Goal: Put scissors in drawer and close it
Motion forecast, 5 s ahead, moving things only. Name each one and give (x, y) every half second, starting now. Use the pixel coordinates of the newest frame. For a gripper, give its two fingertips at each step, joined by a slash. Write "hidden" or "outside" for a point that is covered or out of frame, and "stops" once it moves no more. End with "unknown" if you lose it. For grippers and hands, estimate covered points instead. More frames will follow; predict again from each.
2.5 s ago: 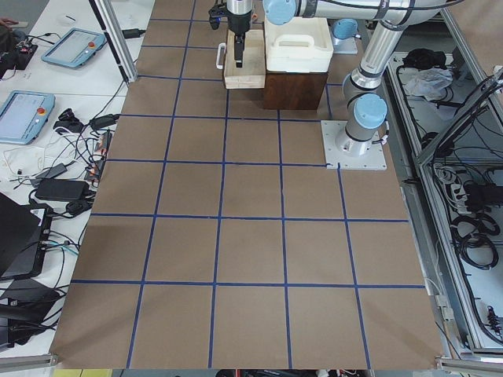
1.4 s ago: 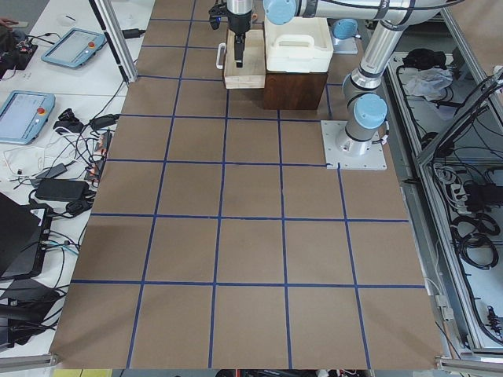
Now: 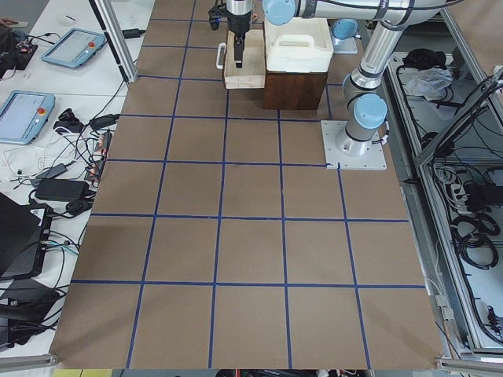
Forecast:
robot's right gripper: outside outside outside outside outside (264, 1)/outside (261, 8)/(247, 6) (259, 10)/(245, 9) stops

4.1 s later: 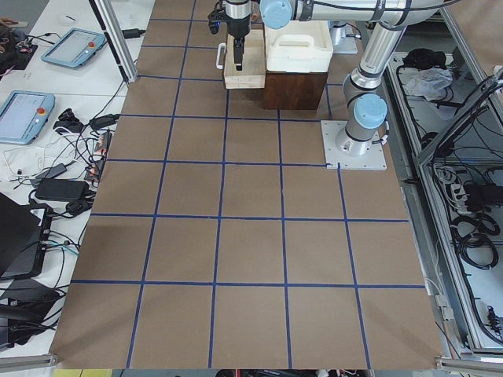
robot's right gripper: (259, 12)/(245, 11) (259, 13)/(246, 12) (257, 13)/(247, 12) (255, 13)/(248, 13) (253, 11)/(248, 11) (247, 3)/(242, 2) outside outside outside (232, 3)/(225, 2) (239, 31)/(232, 30)

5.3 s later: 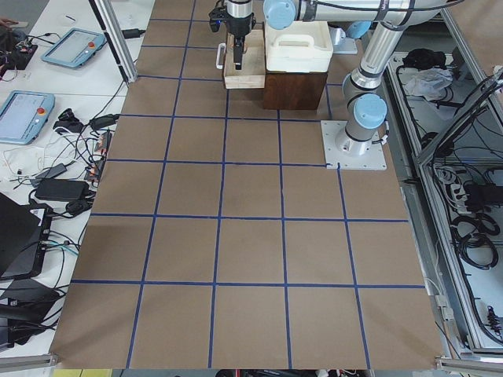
orange-handled scissors: (241, 46) (242, 51) (242, 56) (243, 59) (243, 62) stops
robot's left gripper: (239, 70)/(240, 55) (239, 70)/(240, 55) (239, 71)/(240, 55) (238, 69)/(240, 53) (238, 68)/(240, 52) (238, 68)/(240, 52) (238, 68)/(240, 52) (238, 69)/(239, 52) (237, 70)/(238, 54) (234, 71)/(236, 56) (225, 73)/(228, 58)
robot's right gripper: (242, 41)/(235, 41) (245, 50)/(238, 50) (246, 54)/(239, 55) (246, 56)/(240, 57) (247, 57)/(240, 57) (248, 60)/(241, 60) (251, 60)/(238, 61) (252, 53)/(233, 52) (247, 41)/(228, 36) (238, 20)/(222, 10) (237, 3)/outside

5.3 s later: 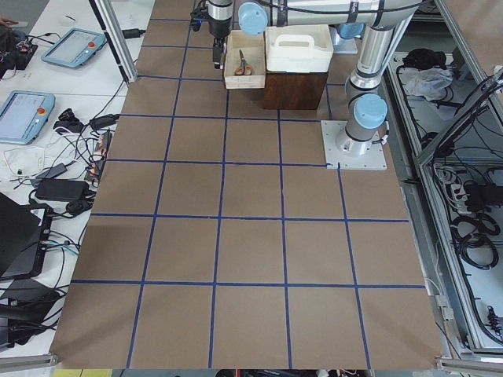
orange-handled scissors: (244, 65) (244, 65) (244, 65) (244, 65) (245, 65) (247, 65) (250, 65) (254, 66) (256, 66) hidden hidden
wooden drawer with white handle: (244, 60) (244, 60) (244, 60) (244, 60) (246, 60) (248, 60) (252, 60) (256, 60) (261, 60) (265, 60) (270, 60)
robot's left gripper: (217, 69)/(220, 54) (207, 65)/(210, 51) (208, 69)/(209, 55) (212, 74)/(212, 61) (215, 74)/(215, 62) (219, 73)/(219, 61) (222, 71)/(221, 58) (227, 71)/(226, 59) (232, 72)/(232, 61) (239, 73)/(237, 62) (243, 75)/(241, 64)

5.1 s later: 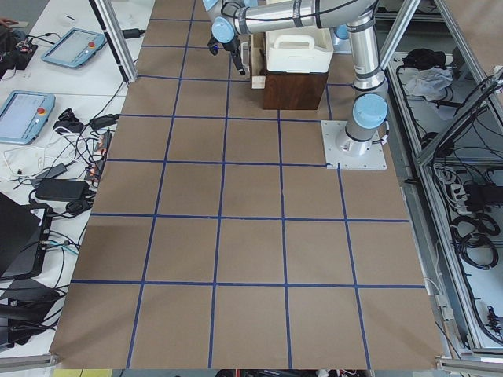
wooden drawer with white handle: (270, 60) (274, 60) (278, 60) stops
robot's left gripper: (244, 75)/(242, 64) (248, 73)/(246, 62) (252, 73)/(249, 63) (254, 73)/(251, 64) (256, 73)/(253, 64) (257, 72)/(255, 63) (255, 72)/(252, 62) (229, 65)/(229, 52) (206, 63)/(209, 48) (206, 65)/(210, 50) (223, 69)/(226, 54)

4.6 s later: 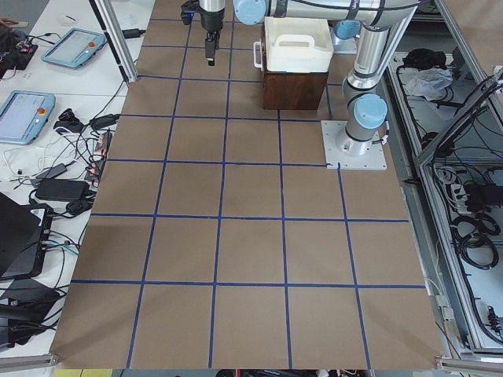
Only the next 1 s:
robot's left gripper: (212, 66)/(216, 51) (224, 70)/(227, 55) (226, 71)/(228, 56)

